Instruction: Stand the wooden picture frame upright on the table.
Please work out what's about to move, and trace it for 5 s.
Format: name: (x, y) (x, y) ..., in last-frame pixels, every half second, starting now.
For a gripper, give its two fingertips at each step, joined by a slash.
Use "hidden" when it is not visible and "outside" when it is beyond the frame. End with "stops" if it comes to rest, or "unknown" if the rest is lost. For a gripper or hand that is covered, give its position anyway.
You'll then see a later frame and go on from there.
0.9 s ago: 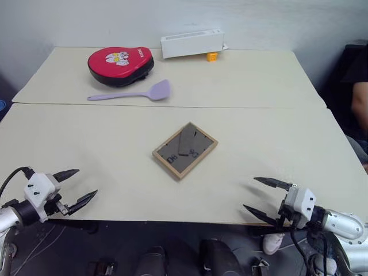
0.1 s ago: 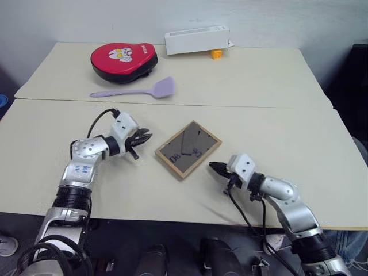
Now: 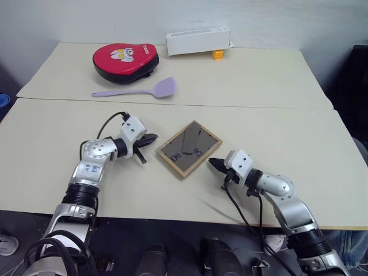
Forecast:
wooden picture frame: (189, 150) (191, 153) (192, 155) (193, 155) (196, 154) (191, 155) (191, 153) (193, 152) (189, 144) (189, 135) (191, 134)
left gripper: (157, 136)/(158, 137) (168, 159)/(168, 160) (164, 166)/(165, 167) (174, 164)/(179, 161) (182, 164)/(188, 160) (180, 164)/(184, 162) (179, 162)/(184, 159) (182, 161)/(187, 158) (177, 158)/(180, 155) (173, 150)/(176, 152) (173, 148)/(176, 154)
right gripper: (209, 159)/(208, 160) (212, 156)/(212, 158) (213, 158)/(213, 160) (214, 162)/(214, 164) (214, 163)/(214, 165) (219, 165)/(218, 167) (213, 167)/(213, 169) (211, 168)/(211, 170) (224, 161)/(222, 167) (214, 143)/(207, 161) (197, 130)/(188, 155)

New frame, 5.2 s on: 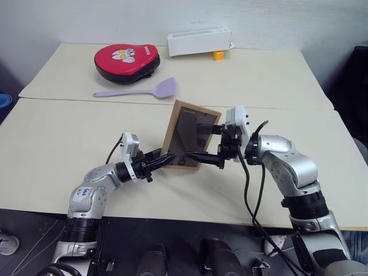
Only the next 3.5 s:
wooden picture frame: (190, 135) (189, 133) (183, 138) (184, 143) (184, 149) (190, 138) (210, 108) (209, 121)
left gripper: (173, 149)/(176, 155) (171, 151)/(174, 151) (165, 153)/(168, 151) (166, 156)/(169, 153) (168, 160)/(171, 155) (151, 146)/(156, 145) (122, 140)/(133, 162) (143, 153)/(151, 181)
right gripper: (195, 128)/(184, 154) (209, 135)/(203, 165) (219, 130)/(213, 158) (211, 135)/(208, 155) (203, 140)/(203, 152) (207, 135)/(205, 145) (220, 124)/(214, 133) (217, 133)/(212, 139)

